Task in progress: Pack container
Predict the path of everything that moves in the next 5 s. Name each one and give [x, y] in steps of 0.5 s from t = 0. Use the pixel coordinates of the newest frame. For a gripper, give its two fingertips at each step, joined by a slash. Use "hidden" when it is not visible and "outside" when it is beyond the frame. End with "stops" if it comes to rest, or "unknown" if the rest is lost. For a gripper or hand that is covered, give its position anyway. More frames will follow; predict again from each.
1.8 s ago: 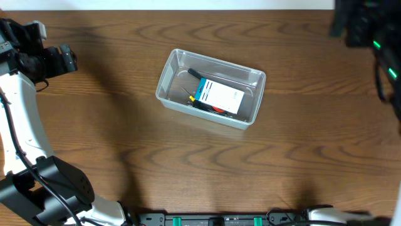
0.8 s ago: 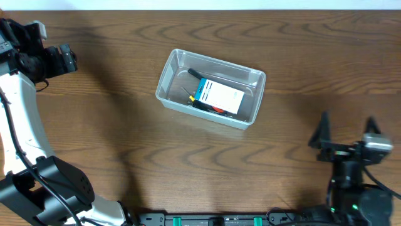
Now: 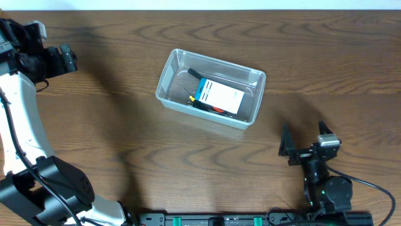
robot's left gripper: [44, 65]/[75, 57] [44, 64]/[75, 57] [44, 65]/[75, 57] [44, 65]/[75, 57] [43, 64]/[75, 56] [46, 64]/[77, 56] [115, 74]/[134, 76] [170, 96]/[173, 98] [193, 123]/[194, 123] [212, 132]/[213, 133] [222, 134]/[222, 135]

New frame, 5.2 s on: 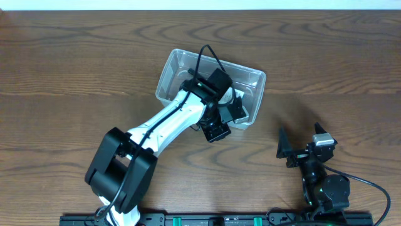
clear plastic container with tools: [211, 89] [210, 85] [209, 80] [209, 74] stops
robot's left gripper: [224, 136]/[224, 136] [233, 126]/[234, 127] [236, 113]/[237, 114] [228, 99]/[229, 101] [217, 84]/[219, 87] [121, 37]/[159, 53] [99, 42]/[140, 55] [88, 40]/[128, 57] [20, 100]/[80, 96] [66, 125]/[108, 119] [95, 125]/[125, 117]

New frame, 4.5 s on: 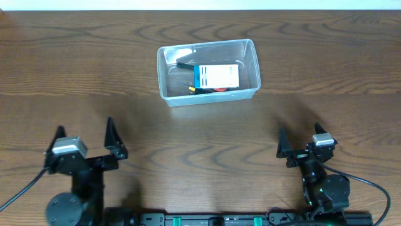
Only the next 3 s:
robot's left gripper: [69, 124]/[110, 118] [96, 125]/[126, 118] [101, 128]/[130, 121] [104, 130]/[132, 123] [101, 127]/[135, 126] stops

